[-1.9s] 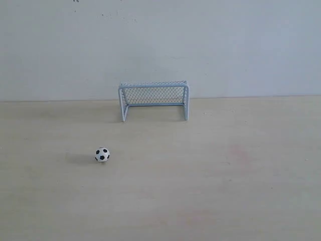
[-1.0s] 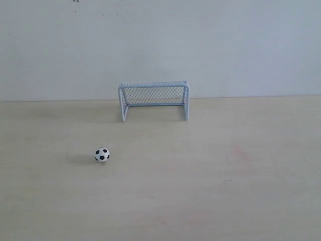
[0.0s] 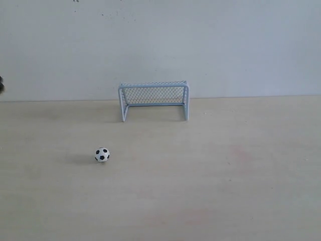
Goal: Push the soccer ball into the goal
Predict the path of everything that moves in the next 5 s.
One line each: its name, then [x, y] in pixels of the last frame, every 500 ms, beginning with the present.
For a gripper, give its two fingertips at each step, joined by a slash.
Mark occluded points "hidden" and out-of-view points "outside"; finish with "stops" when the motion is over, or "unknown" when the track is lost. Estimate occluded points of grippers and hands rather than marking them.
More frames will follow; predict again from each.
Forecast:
robot's left gripper: outside [55, 120]/[54, 122] [57, 141]/[56, 143] [81, 126]/[81, 128] [78, 147]/[77, 149] [83, 162]/[82, 164] [89, 157]/[88, 159] [95, 158]/[95, 160] [98, 144]/[98, 146] [94, 143]/[93, 145] [86, 165]/[85, 166]

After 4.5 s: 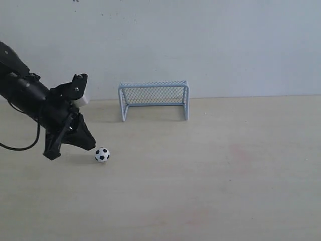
black and white mini soccer ball: [102, 155] [102, 155] [102, 155] [110, 147] [145, 116] [170, 106] [177, 107] [171, 109] [165, 111] [154, 113] [139, 115]
robot's left gripper: [94, 143]/[93, 145] [86, 165]/[85, 166] [91, 163]/[90, 165] [96, 157]/[95, 159] outside [60, 18]/[61, 19] [48, 32]/[50, 33] outside outside stops

